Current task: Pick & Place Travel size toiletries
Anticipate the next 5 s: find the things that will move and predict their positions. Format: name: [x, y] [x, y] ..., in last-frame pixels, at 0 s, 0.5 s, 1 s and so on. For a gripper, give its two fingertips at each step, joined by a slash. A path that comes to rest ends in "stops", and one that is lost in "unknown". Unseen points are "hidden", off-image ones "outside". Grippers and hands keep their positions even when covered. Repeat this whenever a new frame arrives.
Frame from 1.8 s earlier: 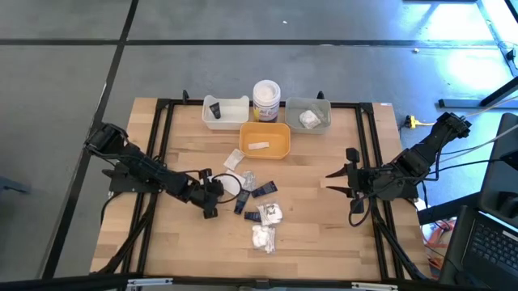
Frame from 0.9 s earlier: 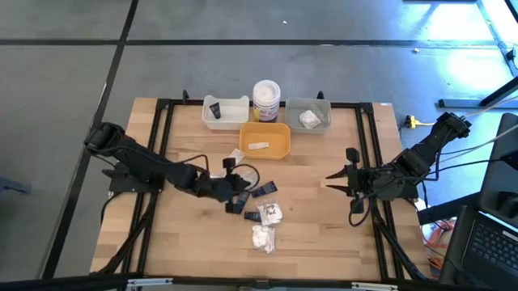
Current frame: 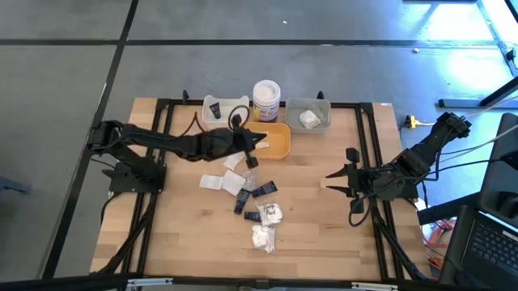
robot's left gripper: [266, 135]/[266, 135] [266, 127]/[266, 127] [266, 131]/[266, 131] [270, 139]/[270, 139] [269, 140]/[269, 140] [269, 138]/[270, 142] [269, 134]/[271, 141] [264, 144]/[265, 151] [253, 172]/[254, 179] [248, 197]/[248, 205] [249, 208]/[246, 222]

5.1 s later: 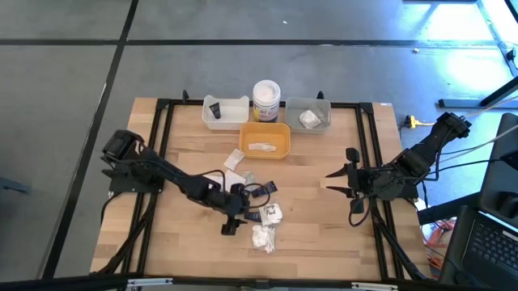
dark purple tube: [255, 217] [255, 217] [255, 217] [255, 217] [257, 219] [260, 218] [268, 219] [270, 220] [260, 222] [269, 198] [269, 188]
robot's left gripper: [250, 209]/[247, 222] [249, 209]/[247, 222] [250, 210]/[248, 220] [250, 213]/[248, 220] [247, 217]/[246, 224] [250, 213]/[249, 221] [259, 215]/[256, 223] [266, 215]/[262, 223] [262, 215]/[256, 224] [268, 189]/[268, 200] [268, 178]/[268, 189]
robot's right gripper: [327, 187]/[326, 177] [327, 186]/[326, 178] [327, 185]/[326, 179] [327, 185]/[326, 179] [325, 187]/[325, 179] [309, 202]/[308, 193] [293, 207]/[292, 201] [289, 214]/[288, 207] [284, 220]/[283, 209] [277, 205]/[279, 184] [275, 196]/[276, 174]

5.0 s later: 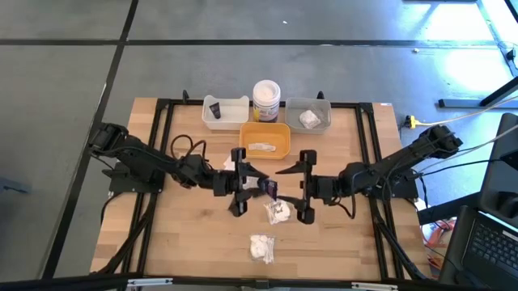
dark purple tube: [269, 188] [269, 181] [271, 182] [274, 183] [274, 183] [274, 183] [274, 183] [275, 183] [277, 182] [277, 180] [277, 177]
robot's left gripper: [268, 178]/[268, 189] [269, 173]/[269, 184] [273, 174]/[273, 185] [274, 174]/[274, 185] [274, 174]/[274, 185] [274, 174]/[274, 185] [274, 174]/[274, 185] [275, 174]/[275, 185] [276, 174]/[276, 184] stops
robot's right gripper: [275, 196]/[276, 174] [265, 192]/[266, 170] [263, 190]/[265, 170] [263, 189]/[265, 173] [263, 189]/[265, 173] [263, 188]/[265, 173] [264, 188]/[265, 174] [265, 189]/[266, 175] [267, 189]/[268, 175] [267, 185]/[268, 176] [267, 180]/[269, 171]

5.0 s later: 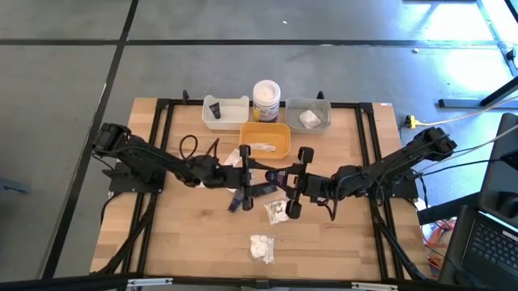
dark purple tube: [277, 177] [278, 164] [282, 160] [283, 158] [284, 157] [284, 157] [284, 157] [272, 141] [260, 124] [249, 111] [239, 109]
robot's left gripper: [276, 170]/[277, 182] [263, 162]/[267, 179] [262, 156]/[268, 172] [274, 157]/[282, 172] [279, 155]/[286, 167] [283, 158]/[285, 161] [283, 158]/[283, 158] [266, 133]/[266, 133] [253, 117]/[253, 117] [248, 106]/[248, 106] [240, 103]/[240, 103]
robot's right gripper: [267, 180]/[269, 171] [270, 165]/[273, 158] [277, 157]/[280, 151] [278, 153]/[282, 148] [278, 153]/[282, 147] [278, 153]/[282, 147] [278, 158]/[285, 148] [289, 158]/[304, 146] [285, 155]/[294, 144] [293, 153]/[297, 147] [303, 153]/[304, 151]

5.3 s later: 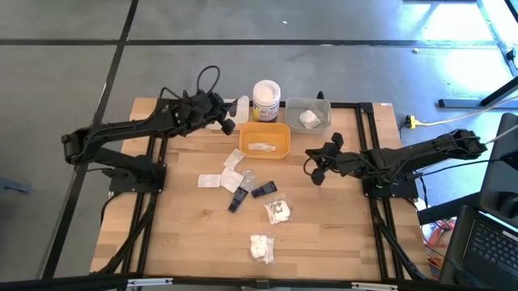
dark purple tube: [233, 108] [225, 110] [217, 112] stops
robot's left gripper: [232, 105]/[232, 105] [221, 109]/[221, 109] [215, 109]/[215, 109] [217, 112]/[217, 112] [218, 116]/[218, 116] [219, 116]/[219, 116] [219, 116]/[222, 118] [220, 109]/[224, 112] [223, 111]/[225, 115] [232, 129]/[233, 134] [232, 160]/[232, 165]

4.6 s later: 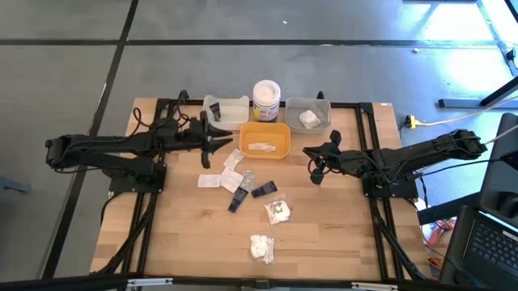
rectangular white packet: [209, 180] [209, 180] [209, 180] [209, 180] [209, 180] [209, 180] [209, 180] [209, 180] [209, 179] [213, 178] [225, 173]
robot's left gripper: [233, 134]/[233, 139] [231, 165]/[231, 170] [221, 178]/[221, 183] [218, 179]/[218, 186] [216, 186]/[217, 195] [217, 183]/[219, 192] [217, 180]/[219, 188] [216, 181]/[217, 186] [216, 184]/[216, 185] [218, 181]/[218, 181] [228, 172]/[228, 172]

